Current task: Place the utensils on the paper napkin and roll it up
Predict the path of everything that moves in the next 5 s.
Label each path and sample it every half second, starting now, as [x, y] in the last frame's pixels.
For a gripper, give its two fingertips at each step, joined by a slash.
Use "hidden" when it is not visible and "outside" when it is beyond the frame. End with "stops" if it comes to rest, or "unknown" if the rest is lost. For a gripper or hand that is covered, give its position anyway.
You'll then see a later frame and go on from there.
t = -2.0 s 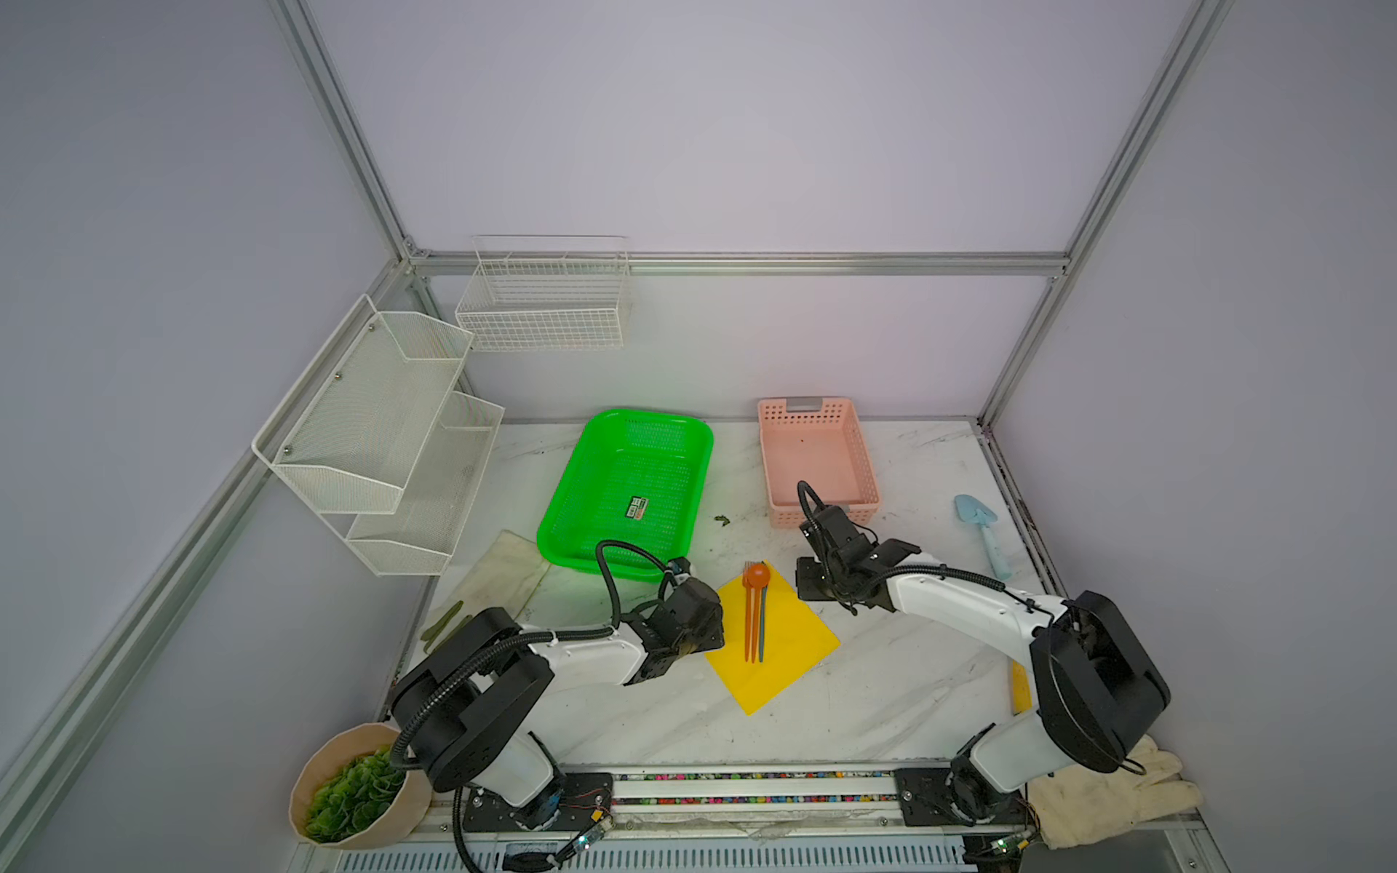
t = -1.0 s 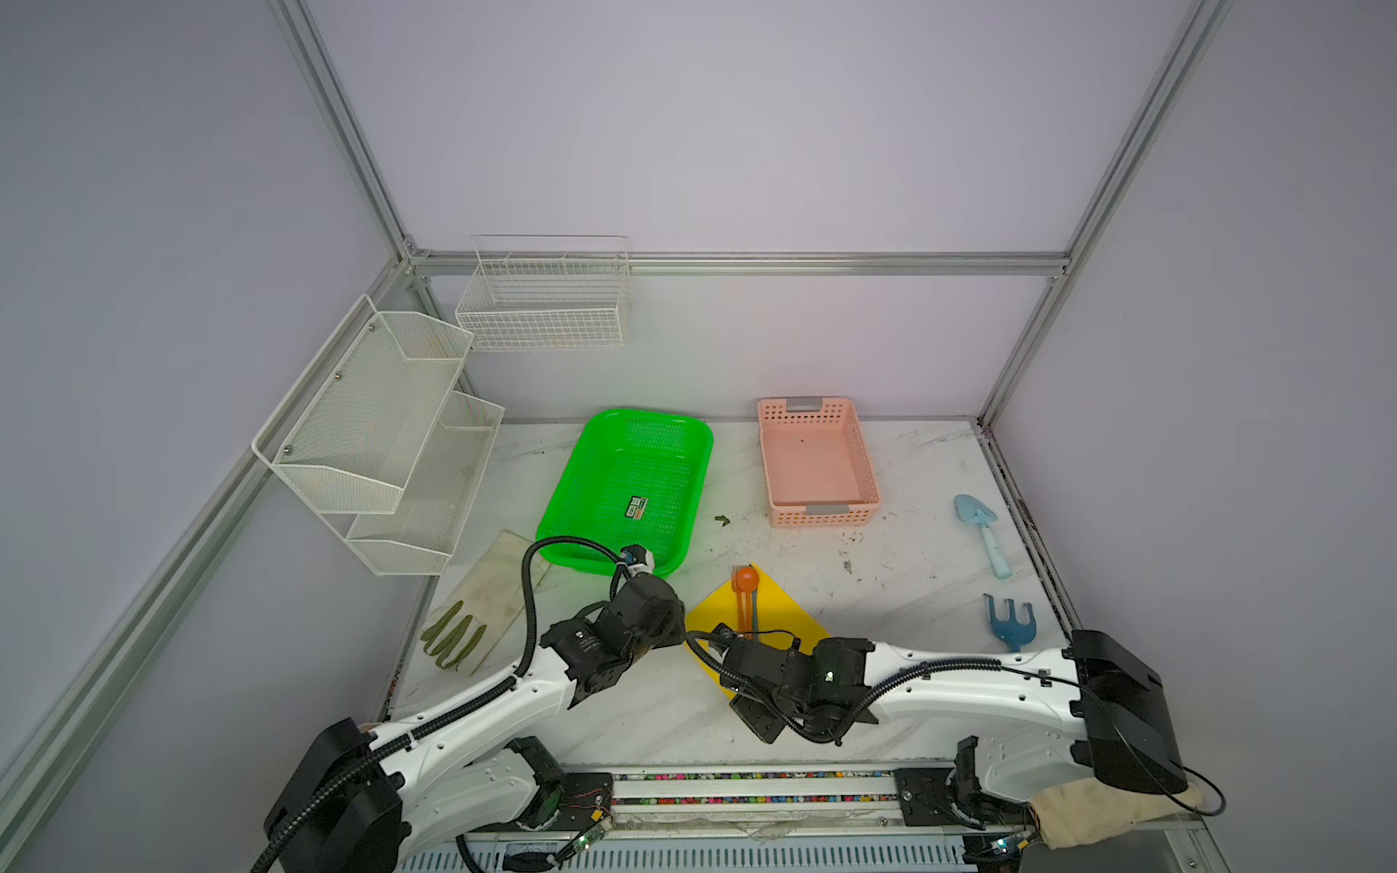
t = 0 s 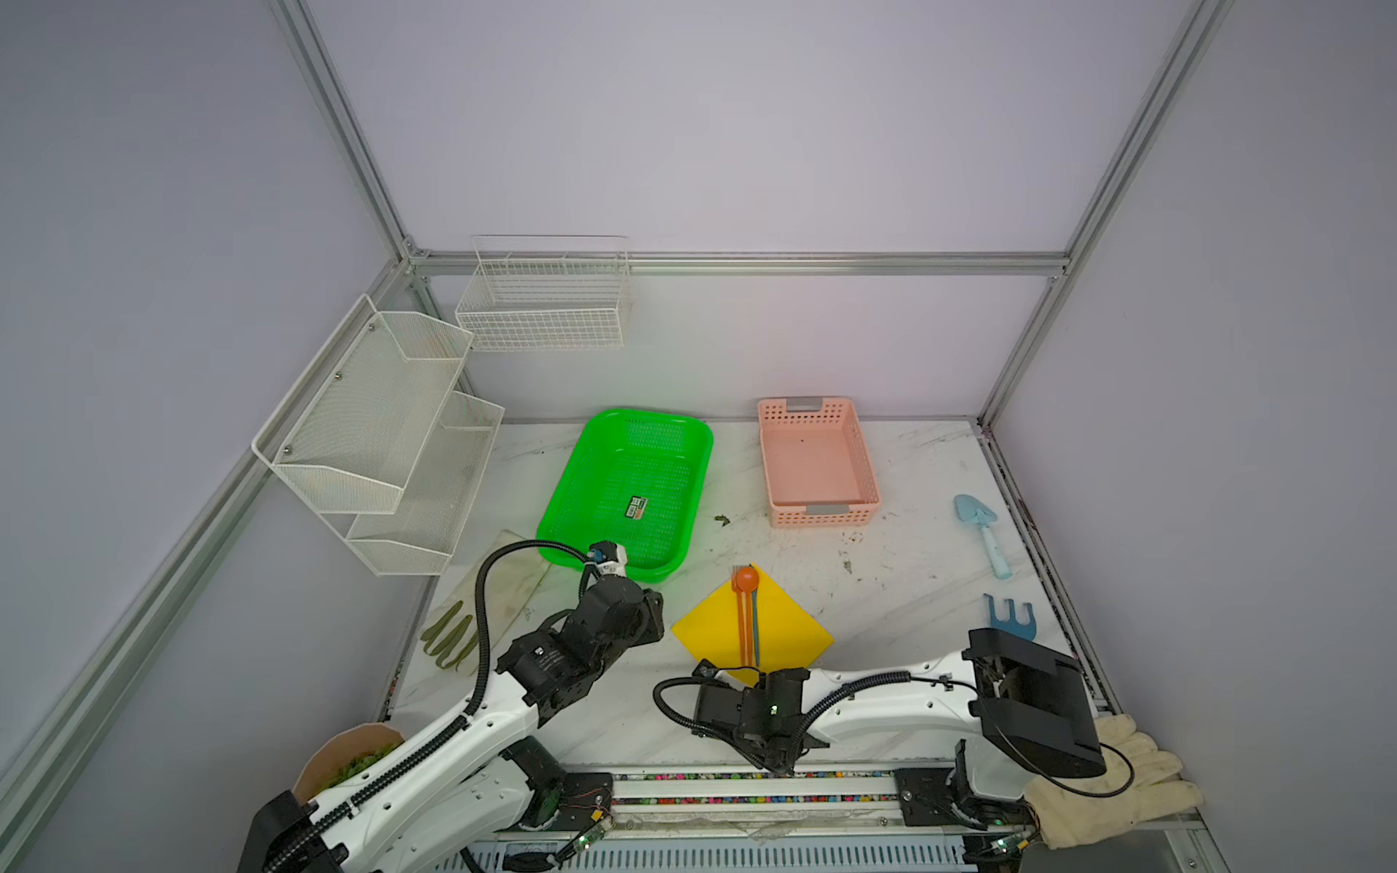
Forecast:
robot's left gripper: [638, 602]/[661, 597] [630, 606]/[652, 601] [628, 606]/[650, 600] [627, 605]/[648, 600] [630, 605]/[650, 600] [631, 610]/[650, 606] [631, 622]/[649, 617] [639, 640]/[656, 636] [651, 650]/[669, 648] [699, 651]/[715, 651] [715, 651]/[727, 651]
robot's right gripper: [747, 726]/[760, 706] [742, 714]/[752, 700] [745, 708]/[747, 705] [744, 694]/[745, 693] [739, 676]/[740, 674] [735, 663]/[736, 661] [732, 650]/[733, 648] [734, 626]/[735, 624] stops

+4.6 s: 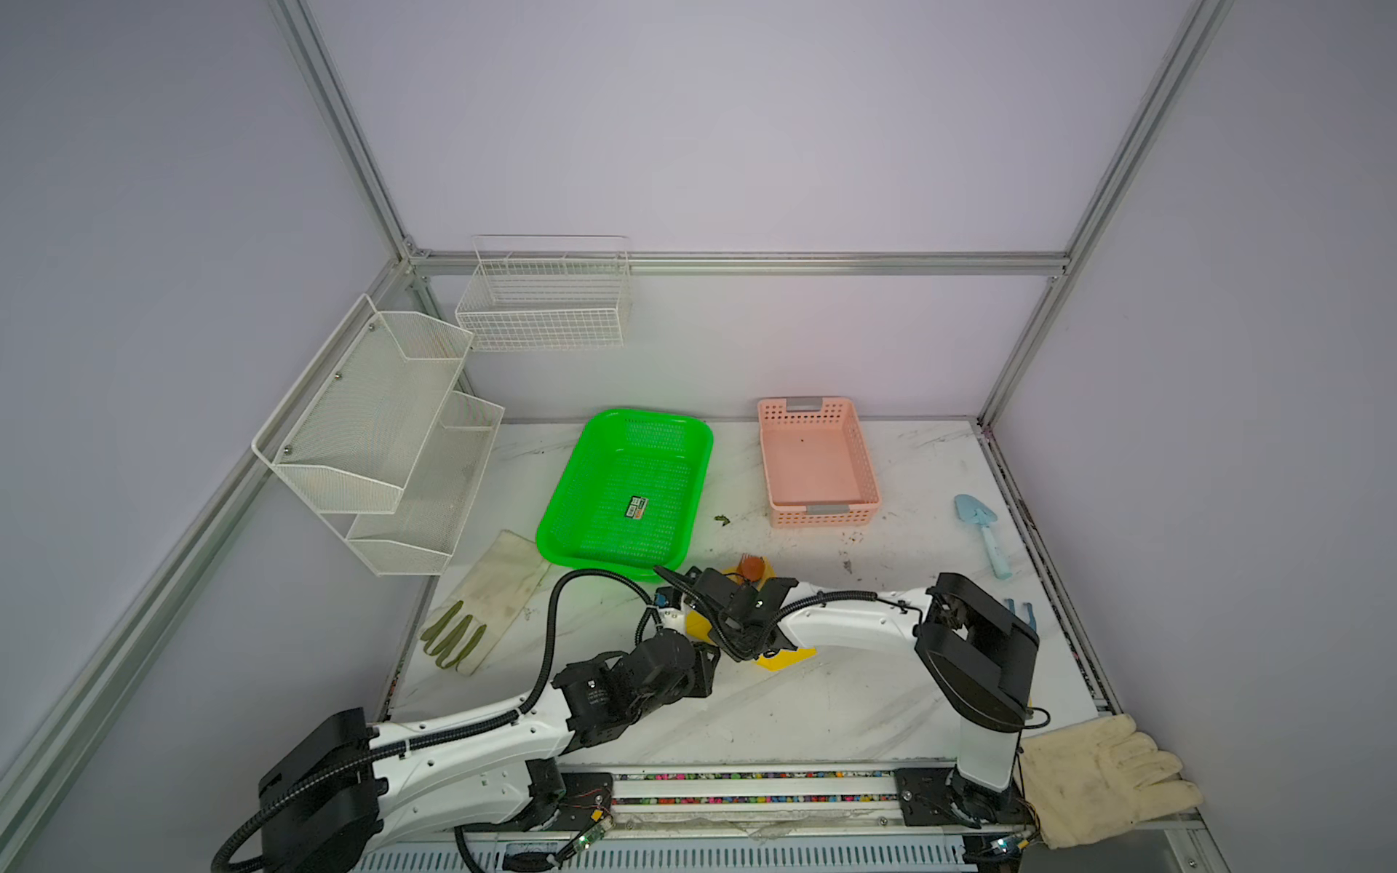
robot's left gripper: [704, 651]/[720, 651] [715, 648]/[725, 648] [716, 622]/[717, 622] [704, 632]/[704, 631] stops

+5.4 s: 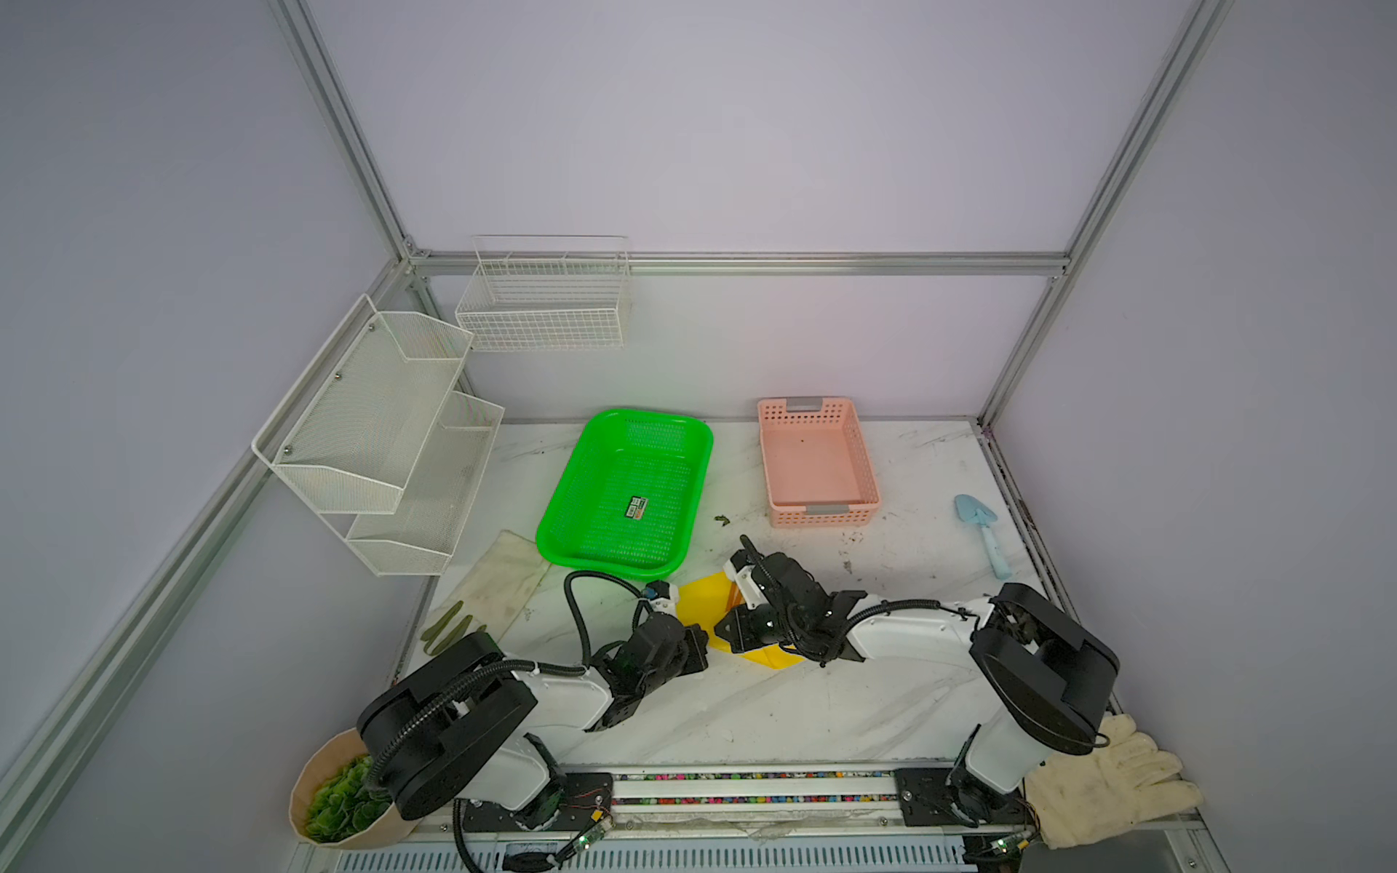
robot's right gripper: [717, 630]/[718, 629] [733, 640]/[733, 639] [723, 626]/[723, 625] [727, 642]/[727, 642] [714, 647]/[715, 646] [714, 647]/[715, 647] [721, 647]/[721, 647] [722, 645]/[722, 644] [736, 661]/[736, 660] stops

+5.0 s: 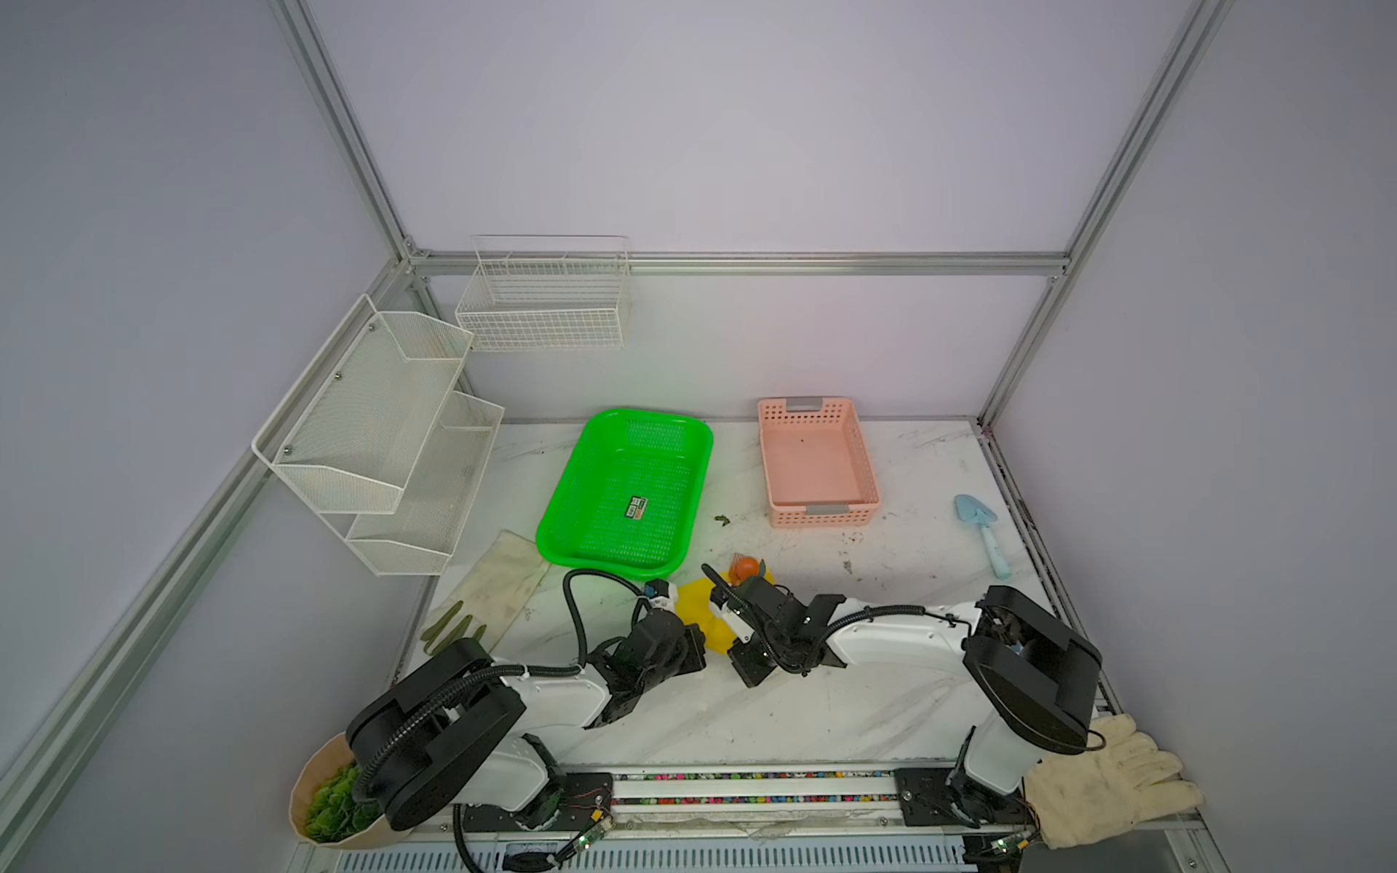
robot's right gripper: [735, 659]/[736, 658] [739, 657]/[739, 656] [742, 654]/[742, 654] [750, 652]/[750, 651] [754, 651]/[754, 650] [752, 643]/[752, 643] [738, 637]/[739, 637] [739, 647]/[740, 647] [745, 650]/[745, 650] [754, 654]/[755, 654] [763, 654]/[763, 654]

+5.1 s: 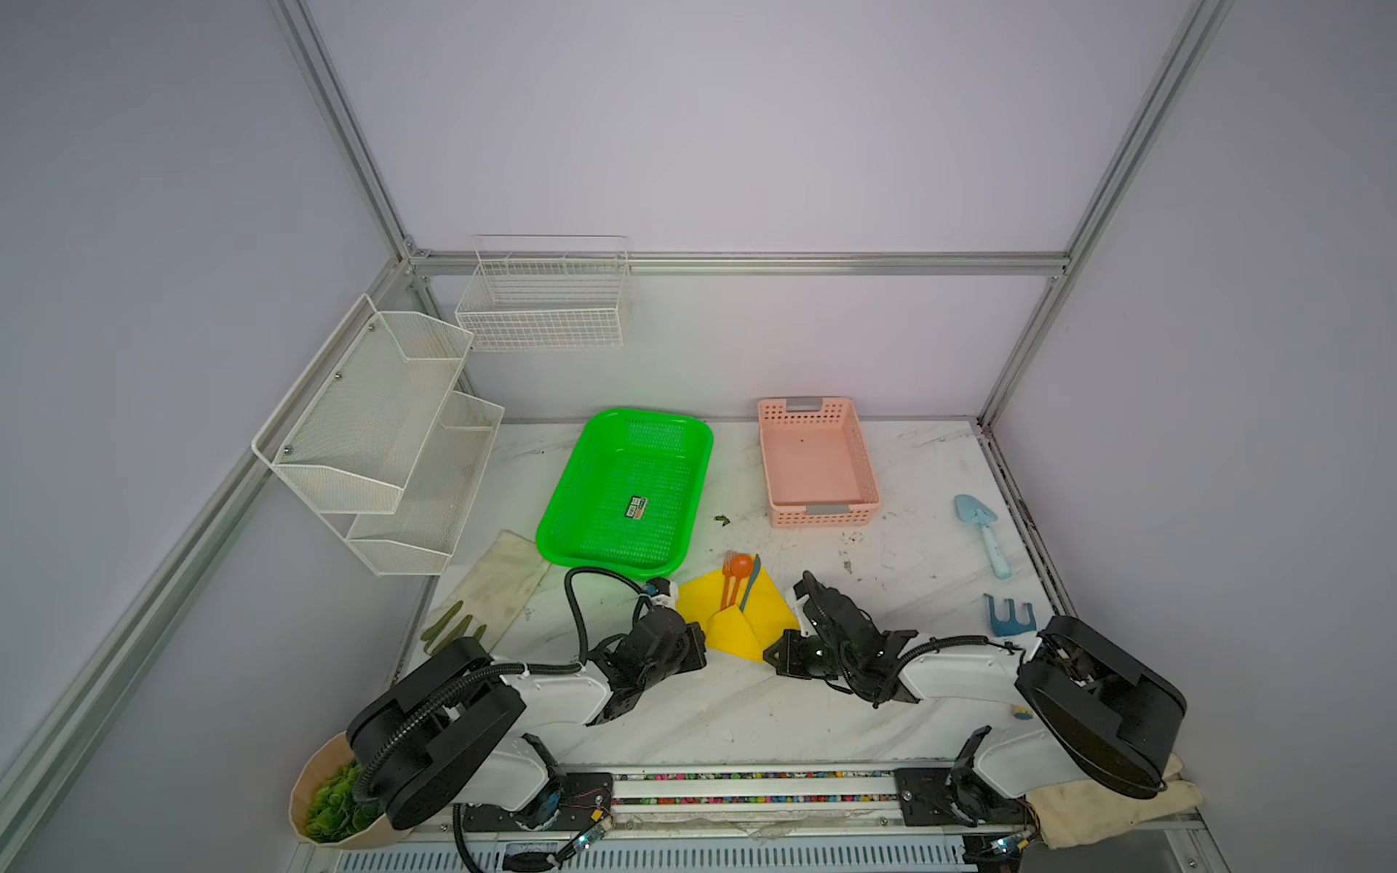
robot's left gripper: [701, 636]/[702, 636] [702, 636]/[702, 636] [702, 636]/[702, 636] [702, 636]/[702, 636] [702, 636]/[702, 636] [702, 636]/[702, 636] [702, 636]/[702, 636] [687, 632]/[709, 628] [703, 588]/[729, 588] [717, 584]/[740, 590] [744, 589]/[752, 592]
robot's right gripper: [768, 654]/[768, 654] [767, 633]/[767, 633] [734, 643]/[734, 643] [725, 647]/[725, 647] [738, 657]/[739, 657] [740, 652]/[740, 652] [752, 653]/[753, 653] stops

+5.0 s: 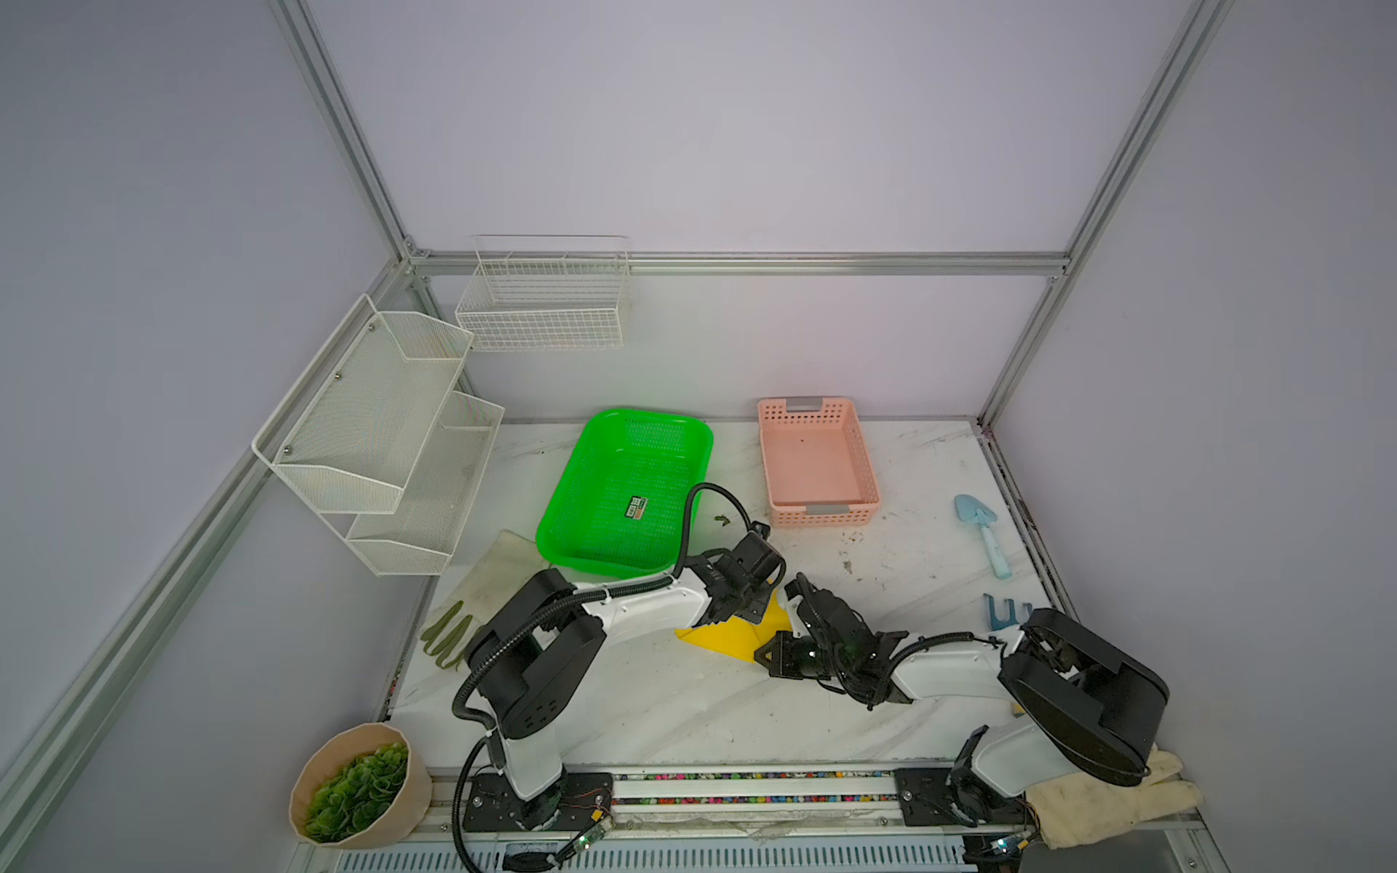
robot's left gripper: [743, 588]/[751, 592] [753, 591]/[758, 593] [753, 594]/[757, 596] [752, 594]/[755, 595] [753, 557]/[762, 559] [671, 591]/[696, 591] [665, 600]/[688, 597] [665, 605]/[686, 603] [668, 608]/[685, 606] stops

